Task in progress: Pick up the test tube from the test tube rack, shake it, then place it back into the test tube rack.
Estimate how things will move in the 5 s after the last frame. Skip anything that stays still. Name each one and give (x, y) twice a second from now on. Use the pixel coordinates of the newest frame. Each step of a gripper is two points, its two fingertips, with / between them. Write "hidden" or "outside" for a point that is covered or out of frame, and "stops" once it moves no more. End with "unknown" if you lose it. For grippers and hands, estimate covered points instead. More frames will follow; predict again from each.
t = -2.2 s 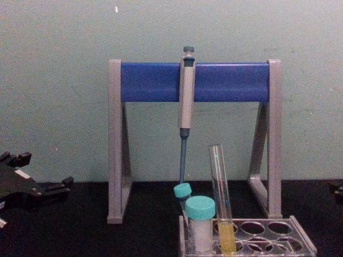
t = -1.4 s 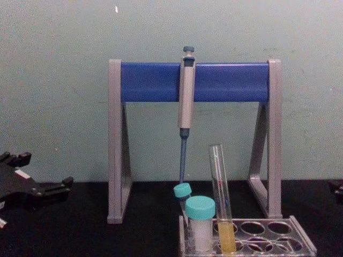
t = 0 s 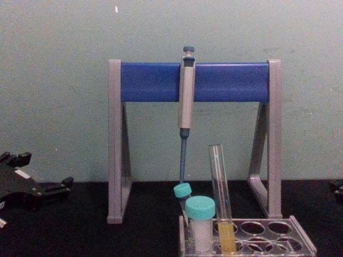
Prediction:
robot's right gripper: (333, 184)/outside (335, 190)/outside (321, 203)/outside (263, 206)/(299, 179) (224, 193)/(259, 172) (210, 191)/(245, 172) (205, 191)/(240, 173) (201, 190)/(235, 172) (203, 189)/(235, 172) (211, 184)/(227, 176) (217, 182)/(225, 178)

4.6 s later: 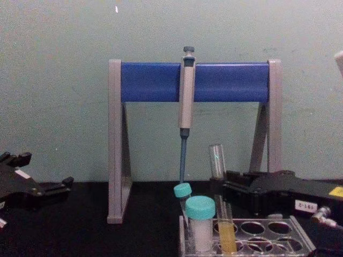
glass test tube with yellow liquid: (224, 207) (226, 206) (227, 203) (229, 195) (235, 178) (243, 136) (256, 128) (269, 130) (282, 132) (248, 142) (245, 127)
robot's right gripper: (213, 184)/(226, 177) (217, 182)/(225, 178) (218, 179)/(226, 175) (220, 167)/(229, 162) (228, 149)/(237, 144) (238, 103)/(247, 99) (242, 86)/(251, 83) (249, 88)/(258, 86) (279, 99)/(288, 96) (244, 108)/(253, 105) (241, 96)/(250, 93)

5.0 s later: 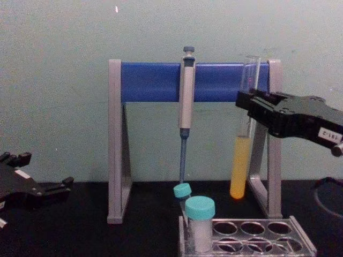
glass test tube with yellow liquid: (245, 127) (258, 123) (284, 137) (271, 143) (242, 142) (254, 132) (255, 131) (270, 132) (283, 148) (261, 152) (242, 139)
robot's right gripper: (241, 96)/(250, 93) (254, 92)/(264, 90) (286, 97)/(295, 94) (269, 121)/(278, 117) (235, 106)/(244, 104) (249, 102)/(258, 99) (252, 100)/(261, 97) (261, 100)/(270, 97) (290, 110)/(299, 107) (251, 123)/(260, 120) (234, 106)/(243, 103)

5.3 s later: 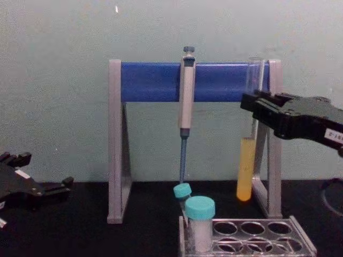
glass test tube with yellow liquid: (250, 129) (255, 127) (253, 128) (252, 130) (249, 138) (243, 151) (243, 167) (238, 182) (234, 195) (232, 203) (232, 207)
robot's right gripper: (246, 98)/(255, 95) (251, 96)/(260, 93) (249, 98)/(258, 96) (249, 99)/(258, 96) (247, 102)/(255, 99) (241, 115)/(249, 111) (240, 131)/(248, 127) (236, 147)/(243, 142) (229, 167)/(236, 162) (227, 179)/(235, 174) (226, 187)/(234, 182)

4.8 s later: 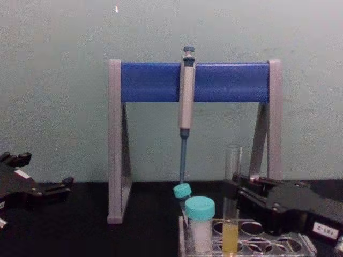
robot's right gripper: (226, 185)/(234, 180) (226, 187)/(234, 182) (222, 189)/(236, 181) (214, 194)/(243, 176) (212, 196)/(245, 175) (224, 151)/(258, 133) (294, 106)/(342, 91) (317, 168)/outside (313, 221)/outside (310, 236)/outside (311, 235)/outside

